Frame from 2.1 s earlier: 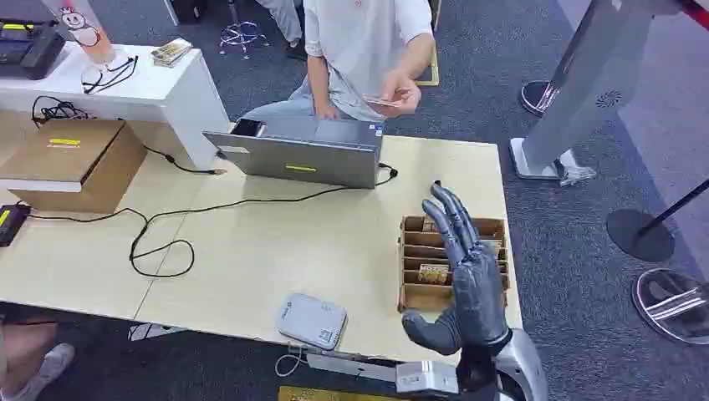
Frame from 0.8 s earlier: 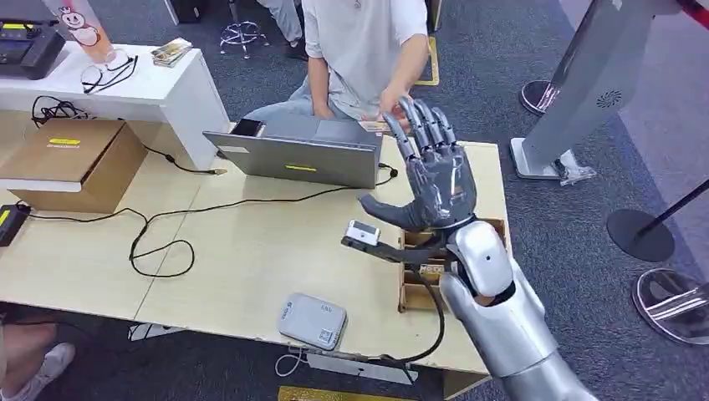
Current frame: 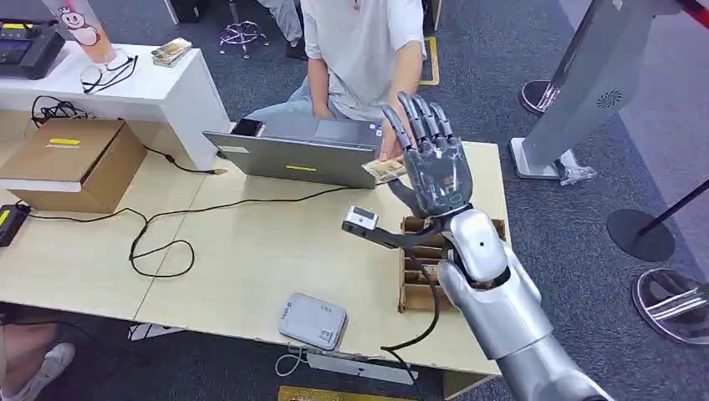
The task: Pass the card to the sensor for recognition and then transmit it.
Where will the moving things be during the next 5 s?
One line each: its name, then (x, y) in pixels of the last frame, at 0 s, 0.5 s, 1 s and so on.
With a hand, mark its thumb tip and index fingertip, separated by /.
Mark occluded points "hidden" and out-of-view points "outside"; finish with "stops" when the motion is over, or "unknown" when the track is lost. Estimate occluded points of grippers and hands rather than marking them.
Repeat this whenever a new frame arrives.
yellow printed card: (385, 170) (383, 165) (381, 161) (379, 158) (378, 156) (365, 176) (343, 211) (322, 246) (310, 269) (308, 286) (308, 296)
robot hand: (391, 181)/(385, 107) (392, 173)/(386, 121) (392, 166)/(387, 135) (390, 162)/(387, 141) (387, 160)/(386, 142) (375, 179)/(375, 160) (357, 211)/(358, 188) (338, 243)/(340, 217) (328, 265)/(330, 237) (325, 281)/(328, 254) (324, 292)/(327, 264)
human hand on the right: (384, 156)/(393, 164) (384, 154)/(389, 164) (383, 152)/(384, 165) (383, 127)/(381, 132) (382, 87)/(379, 78) (364, 74)/(360, 64) (334, 79)/(331, 76) (304, 83)/(302, 88) (294, 85)/(291, 93) (297, 87)/(295, 96) (299, 89)/(296, 98)
human hand on the left: (332, 116)/(327, 124) (332, 117)/(326, 125) (331, 117)/(326, 125) (331, 117)/(326, 125) (331, 117)/(326, 125) (333, 117)/(328, 125) (337, 116)/(332, 125) (341, 116)/(336, 124) (347, 115)/(342, 124) (356, 116)/(350, 125) (360, 117)/(355, 126)

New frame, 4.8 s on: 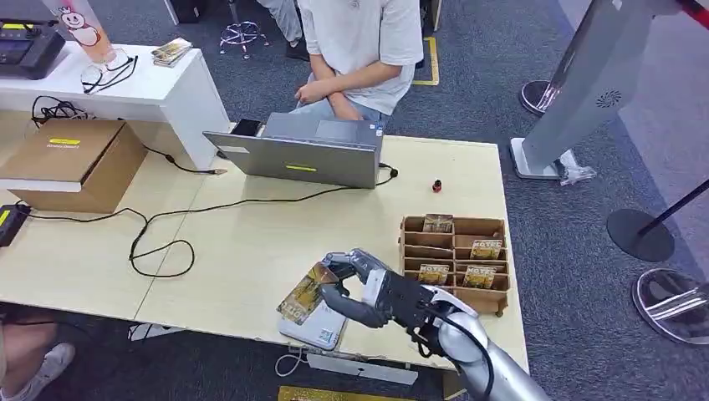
yellow printed card: (307, 292) (310, 300) (309, 310) (294, 318) (279, 325) (278, 324) (290, 319) (299, 317) (304, 315) (309, 314) (311, 314)
robot hand: (323, 288)/(326, 260) (325, 297)/(328, 270) (323, 306)/(326, 280) (309, 313)/(310, 287) (294, 321)/(293, 293) (293, 321)/(291, 293) (304, 315)/(301, 291) (312, 311)/(309, 288) (317, 308)/(314, 286) stops
human hand on the right: (299, 90)/(297, 99) (299, 89)/(296, 97) (290, 75)/(287, 83) (287, 68)/(284, 76) (284, 60)/(281, 68) (285, 54)/(280, 62) (284, 51)/(279, 59) (289, 65)/(284, 73) (293, 77)/(289, 85) (292, 67)/(288, 75) (291, 63)/(287, 72)
human hand on the left: (361, 117)/(356, 126) (359, 116)/(353, 125) (327, 114)/(320, 122) (310, 111)/(302, 118) (293, 107)/(284, 115) (294, 106)/(286, 114) (302, 105)/(295, 111) (328, 109)/(322, 116) (351, 112)/(345, 120) (342, 108)/(335, 115) (335, 106)/(328, 113)

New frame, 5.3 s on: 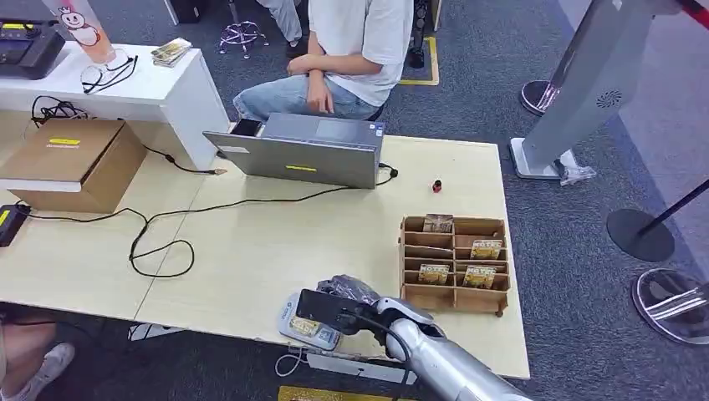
human hand on the right: (291, 62)/(287, 71) (290, 64)/(287, 73) (294, 70)/(290, 79) (299, 75)/(295, 85) (300, 76)/(296, 86) stops
human hand on the left: (331, 105)/(325, 112) (336, 109)/(329, 115) (348, 110)/(342, 117) (362, 110)/(357, 117) (366, 110)/(361, 117) (364, 110)/(359, 118) stops

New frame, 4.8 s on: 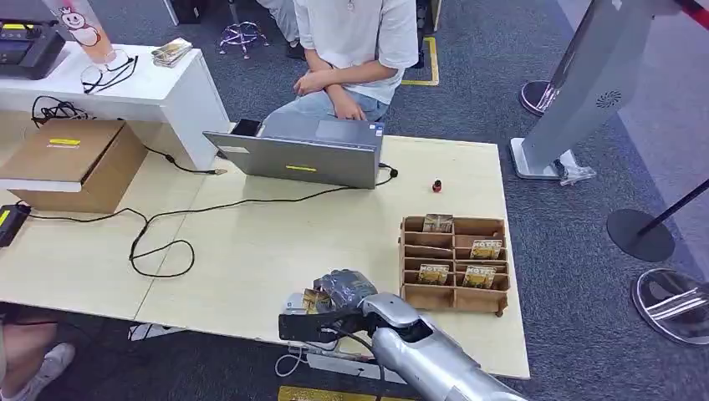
yellow printed card: (310, 310) (310, 310) (309, 309) (310, 279) (313, 251) (324, 228) (346, 201) (361, 182) (362, 174) (368, 165) (370, 161)
robot hand: (319, 305)/(316, 284) (319, 305)/(316, 284) (318, 304)/(316, 282) (321, 275)/(319, 254) (326, 251)/(325, 230) (336, 231)/(340, 211) (359, 206)/(366, 187) (373, 188)/(381, 170) (373, 180)/(381, 164) (376, 170)/(382, 156) (375, 166)/(379, 151)
human hand on the right: (298, 81)/(295, 90) (299, 83)/(295, 92) (299, 84)/(296, 93) (297, 83)/(294, 92) (314, 74)/(307, 87) (353, 60)/(335, 81) (366, 83)/(346, 102) (372, 102)/(353, 120) (368, 115)/(351, 131) (368, 132)/(356, 148) (371, 141)/(359, 163)

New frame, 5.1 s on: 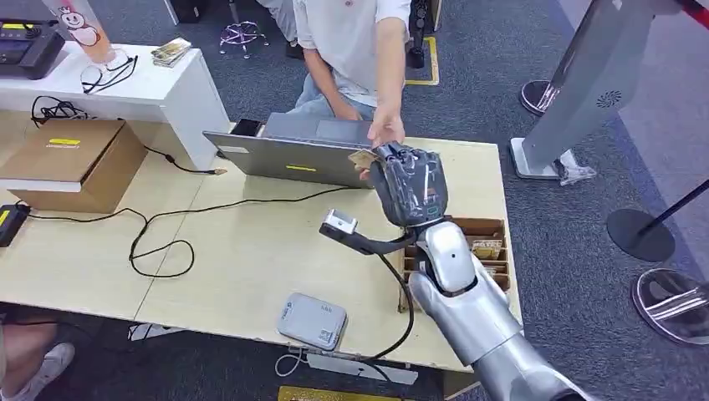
yellow printed card: (370, 161) (368, 161) (370, 162) (372, 162) (378, 148) (397, 115) (387, 64) (342, 66) (327, 76) (343, 91) (345, 93)
robot hand: (374, 165)/(378, 151) (371, 166)/(374, 152) (373, 169)/(376, 153) (373, 175)/(376, 149) (369, 192)/(370, 127) (368, 193)/(370, 126) (366, 192)/(368, 126) (368, 198)/(373, 127) (378, 228)/(392, 163) (389, 255)/(403, 193) (392, 267)/(397, 203)
human hand on the right: (371, 143)/(359, 166) (373, 152)/(357, 166) (376, 154)/(362, 174) (378, 155)/(367, 178) (383, 143)/(380, 164) (398, 110)/(401, 119) (389, 65)/(384, 73) (345, 66)/(338, 73) (322, 71)/(315, 79) (341, 85)/(336, 96) (341, 86)/(336, 99)
human hand on the left: (360, 115)/(356, 124) (361, 116)/(356, 124) (361, 116)/(356, 124) (361, 116)/(356, 124) (361, 116)/(357, 124) (363, 115)/(358, 124) (366, 114)/(361, 123) (378, 109)/(374, 118) (392, 103)/(388, 112) (409, 102)/(403, 111) (408, 105)/(402, 114)

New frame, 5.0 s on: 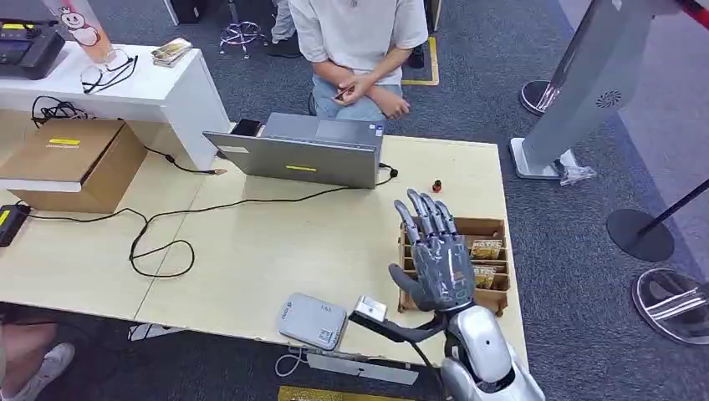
yellow printed card: (345, 93) (336, 90) (330, 85) (326, 90) (312, 91) (301, 86) (297, 81) (317, 83) (344, 87) (352, 87) (344, 87)
robot hand: (392, 267)/(397, 203) (402, 273)/(398, 205) (410, 275)/(403, 207) (418, 272)/(410, 207) (429, 272)/(423, 208) (438, 274)/(433, 210) (443, 276)/(438, 212) (441, 274)/(436, 217) (436, 270)/(432, 223) (430, 269)/(425, 230) (423, 265)/(419, 233)
human hand on the right: (341, 86)/(336, 99) (335, 82)/(329, 95) (329, 78)/(322, 89) (327, 85)/(317, 95) (315, 88)/(307, 98) (302, 84)/(298, 95) (294, 80)/(293, 92) (315, 79)/(313, 92) (342, 79)/(338, 93) (350, 79)/(346, 93) (341, 81)/(337, 94)
human hand on the left: (408, 105)/(402, 114) (404, 103)/(399, 112) (396, 105)/(390, 114) (383, 109)/(378, 118) (365, 113)/(359, 122) (352, 114)/(345, 122) (343, 112)/(336, 120) (362, 109)/(356, 117) (388, 106)/(382, 115) (397, 104)/(391, 113) (391, 107)/(385, 116)

